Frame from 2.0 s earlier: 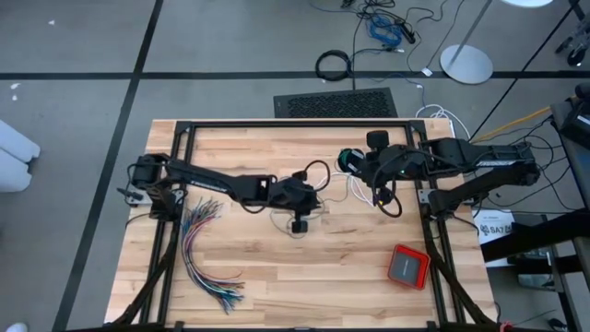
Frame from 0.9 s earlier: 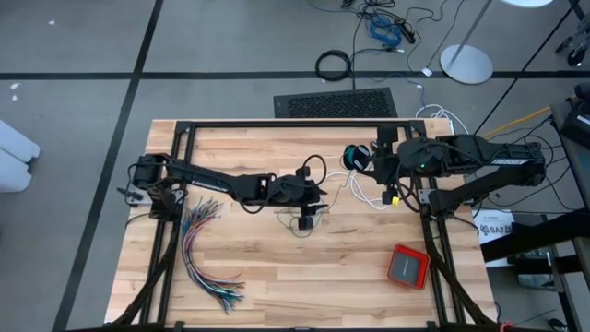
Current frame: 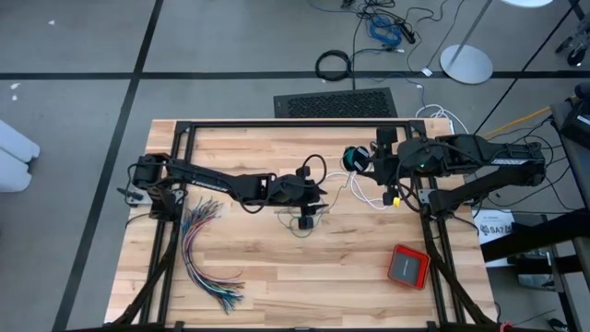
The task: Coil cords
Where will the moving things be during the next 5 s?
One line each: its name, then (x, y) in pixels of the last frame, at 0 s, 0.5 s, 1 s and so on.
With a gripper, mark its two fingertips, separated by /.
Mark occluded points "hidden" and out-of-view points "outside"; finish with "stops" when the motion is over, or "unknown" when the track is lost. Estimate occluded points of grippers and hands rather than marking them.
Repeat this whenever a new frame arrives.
black spool wound with green wire: (356, 160) (357, 160) (357, 161) (349, 167) (340, 171) (340, 179) (358, 177) (349, 180) (358, 185) (358, 187) (353, 189)
robot's left gripper: (327, 193)/(328, 205) (333, 189)/(334, 200) (338, 179)/(340, 191) (346, 175)/(347, 187) (347, 180)/(348, 189) (340, 164)/(340, 165) (330, 151)/(330, 151) (318, 168)/(318, 168) (303, 154)/(305, 160) (305, 169)/(309, 187) (335, 169)/(338, 189)
robot's right gripper: (358, 171)/(357, 165) (359, 172)/(358, 166) (359, 173)/(359, 167) (352, 179)/(352, 172) (343, 182)/(342, 176) (344, 192)/(343, 186) (361, 187)/(360, 182) (350, 184)/(348, 178) (365, 198)/(363, 193) (366, 194)/(364, 189) (359, 199)/(357, 194)

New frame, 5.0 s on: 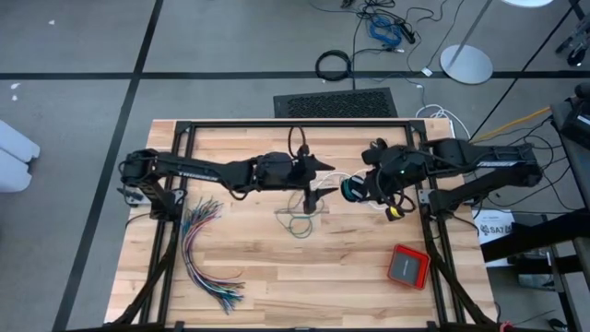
black spool wound with green wire: (353, 189) (348, 190) (349, 193) (352, 198) (352, 201) (351, 194) (350, 182) (349, 173) (347, 178) (345, 182) (345, 184)
robot's left gripper: (335, 169)/(338, 189) (340, 178)/(342, 197) (338, 176)/(339, 183) (335, 176)/(335, 177) (329, 188)/(329, 188) (320, 164)/(320, 164) (311, 200)/(311, 200) (306, 190)/(307, 199) (324, 175)/(328, 193) (332, 174)/(334, 188) (332, 179)/(333, 186)
robot's right gripper: (359, 199)/(357, 194) (352, 202)/(350, 196) (353, 202)/(351, 196) (361, 197)/(360, 191) (349, 200)/(346, 195) (366, 190)/(365, 185) (354, 173)/(353, 167) (354, 183)/(353, 178) (352, 189)/(351, 183) (349, 193)/(347, 188) (348, 194)/(346, 189)

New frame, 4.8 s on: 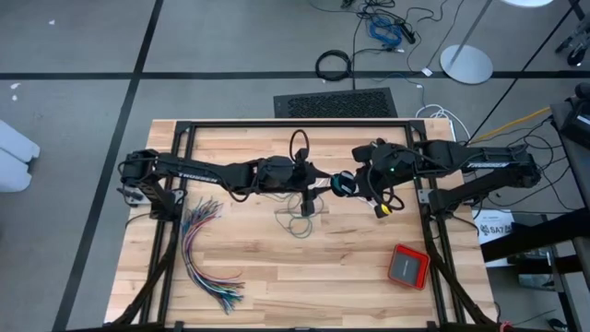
black spool wound with green wire: (343, 184) (348, 185) (346, 169) (350, 201) (344, 193) (340, 187) (345, 193) stops
robot's left gripper: (332, 177)/(334, 187) (332, 180)/(332, 181) (333, 206)/(333, 206) (327, 181)/(327, 181) (327, 205)/(327, 205) (315, 186)/(315, 186) (314, 182)/(315, 192) (332, 176)/(334, 194) (336, 183)/(337, 196) (337, 190)/(337, 190) (331, 186)/(331, 188)
robot's right gripper: (348, 194)/(346, 188) (353, 196)/(351, 190) (348, 179)/(347, 174) (356, 209)/(353, 205) (351, 176)/(350, 170) (348, 204)/(345, 199) (356, 210)/(352, 205) stops

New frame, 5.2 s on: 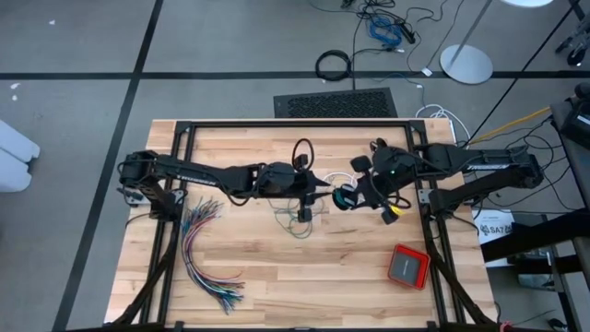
black spool wound with green wire: (345, 197) (341, 198) (344, 200) (345, 172) (343, 204) (352, 167) (337, 180) (341, 187) stops
robot's left gripper: (330, 185)/(331, 193) (334, 188)/(335, 199) (333, 185)/(333, 186) (332, 196)/(332, 196) (326, 185)/(326, 185) (327, 192)/(327, 192) (310, 189)/(310, 189) stops
robot's right gripper: (351, 207)/(348, 202) (348, 208)/(345, 203) (350, 209)/(347, 204) (348, 183)/(347, 178) (351, 212)/(348, 207) (355, 177)/(354, 172) (341, 193)/(339, 187) (346, 197)/(344, 192) stops

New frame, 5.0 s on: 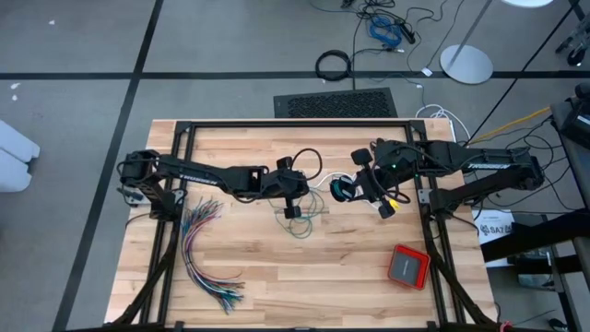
robot's left gripper: (308, 187)/(308, 187) (308, 187)/(308, 187) (313, 182)/(313, 182) (313, 183)/(313, 186) (323, 183)/(326, 198) (336, 185)/(340, 200) (336, 178)/(340, 190) (336, 177)/(339, 184) (335, 177)/(336, 181) (327, 170)/(327, 170) (325, 191)/(325, 191)
robot's right gripper: (348, 199)/(346, 193) (348, 199)/(346, 193) (349, 199)/(346, 194) (349, 199)/(346, 194) (349, 199)/(346, 194) (348, 199)/(345, 194) (347, 199)/(345, 193) (345, 201)/(343, 195) (343, 200)/(341, 195) (346, 202)/(344, 196) (337, 180)/(336, 174)

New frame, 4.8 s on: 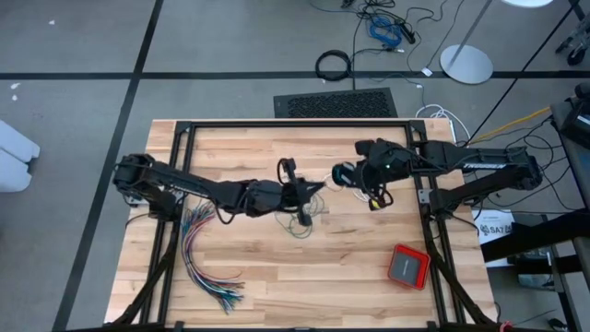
black spool wound with green wire: (344, 174) (336, 204) (337, 196) (338, 188) (339, 189) (339, 190) (339, 191) (341, 196) (345, 178) (334, 203) (343, 189)
robot's left gripper: (325, 183)/(325, 183) (319, 180)/(319, 180) (319, 176)/(319, 176) (303, 188)/(304, 190) (316, 190)/(319, 205) (335, 184)/(337, 198) (337, 187)/(339, 196) (334, 187)/(334, 187) (324, 189)/(324, 189) (316, 189)/(316, 189) (300, 166)/(300, 166)
robot's right gripper: (346, 185)/(345, 180) (344, 213)/(341, 207) (356, 182)/(355, 177) (344, 199)/(342, 193) (346, 200)/(343, 195) (345, 200)/(343, 195) (344, 202)/(342, 196) (344, 204)/(342, 199) (348, 189)/(347, 183) (342, 213)/(339, 207) (350, 200)/(348, 195)

